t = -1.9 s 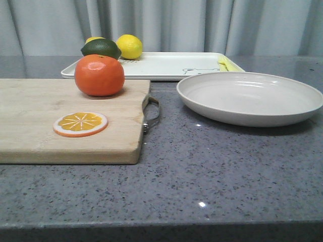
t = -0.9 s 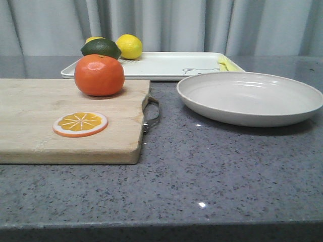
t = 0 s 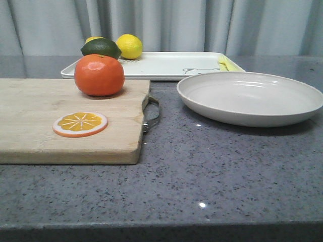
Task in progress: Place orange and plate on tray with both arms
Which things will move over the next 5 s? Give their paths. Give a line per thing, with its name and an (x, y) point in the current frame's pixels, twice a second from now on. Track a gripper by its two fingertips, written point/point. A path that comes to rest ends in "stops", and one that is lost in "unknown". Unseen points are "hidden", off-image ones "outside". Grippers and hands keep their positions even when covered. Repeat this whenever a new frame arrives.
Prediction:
whole orange: (99, 75) (99, 75) (99, 75) (99, 75) (99, 75) (99, 75) (99, 75) (99, 75) (98, 75) (95, 74) (128, 57)
robot's left gripper: outside outside outside outside outside outside (66, 32)/(97, 24) (85, 57)/(115, 53) (81, 67)/(111, 65) (82, 68)/(109, 66) (98, 51)/(124, 47)

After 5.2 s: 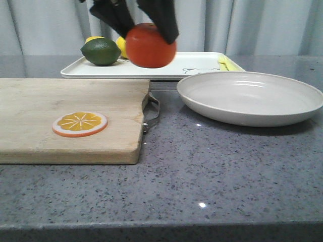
whole orange: (150, 45) (221, 64) (240, 72) (241, 71) (240, 74) (237, 83) stops
robot's left gripper: (134, 39)/(161, 36) (224, 56)/(255, 56) (227, 65)/(257, 66) (227, 62)/(260, 63) (226, 62)/(260, 63) (224, 61)/(264, 62) (207, 26)/(223, 25) outside outside outside outside

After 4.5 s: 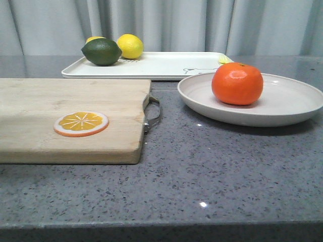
whole orange: (237, 84) (237, 84) (237, 84) (237, 84) (238, 84) (239, 84) (239, 83) (201, 61) (162, 40) (154, 42) (150, 51)
white round plate: (250, 98) (250, 98) (250, 98) (251, 98) (251, 98) (254, 99) (253, 98) (228, 67) (194, 46) (182, 47) (176, 55)
robot's right gripper: outside outside outside (315, 68)/outside (305, 95)/(322, 97) (307, 93)/(313, 93) (307, 90)/(313, 91) (289, 44)/(291, 45) (243, 37)/(244, 38) (223, 45)/(224, 46) (216, 56)/(217, 57)

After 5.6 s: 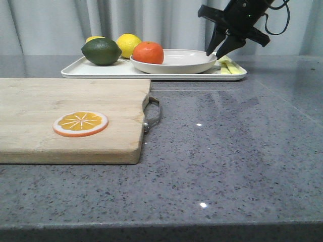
robot's right gripper: (212, 52)/(220, 56) (227, 52)/(228, 52) (235, 3)/(235, 3) outside outside outside outside outside stops

